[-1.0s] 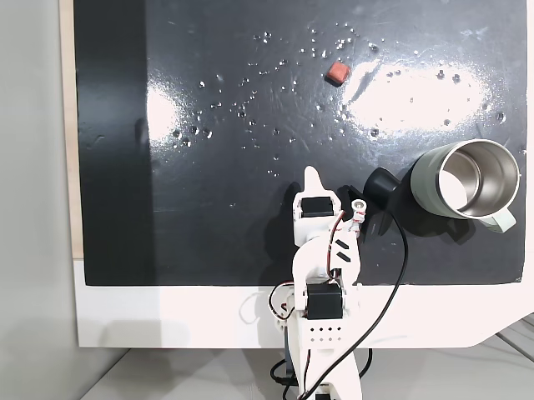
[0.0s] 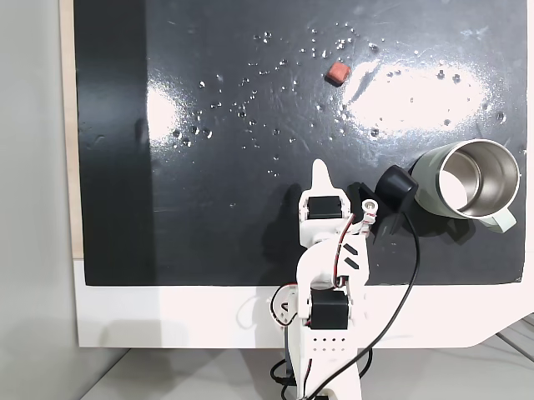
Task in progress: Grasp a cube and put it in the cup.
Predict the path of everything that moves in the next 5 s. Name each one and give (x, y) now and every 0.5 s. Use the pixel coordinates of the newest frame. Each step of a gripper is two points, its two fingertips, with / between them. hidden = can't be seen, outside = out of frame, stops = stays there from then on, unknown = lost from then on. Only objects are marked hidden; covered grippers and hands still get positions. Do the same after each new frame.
gripper: (324, 163)/(324, 163) (334, 116)/(334, 116) (343, 73)/(343, 73) (343, 67)/(343, 67) (341, 66)/(341, 66) (339, 74)/(356, 46) (339, 80)/(356, 54) (336, 84)/(353, 58) (332, 88)/(347, 64) (332, 88)/(337, 80) (335, 79)/(339, 73)

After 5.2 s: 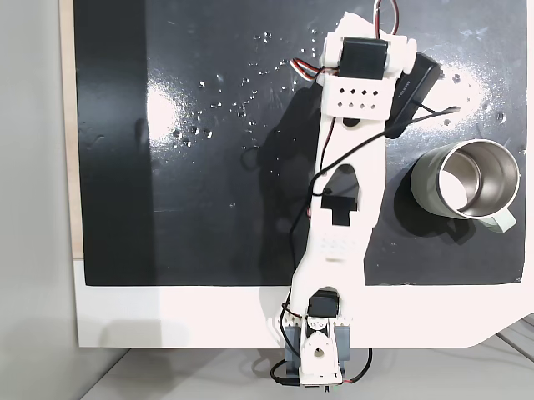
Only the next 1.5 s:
small red cube: hidden hidden (474, 92) (501, 151)
gripper: (339, 65)/(343, 58) (353, 53)/(359, 44) (449, 85)/(458, 77) (503, 160)/(511, 154)

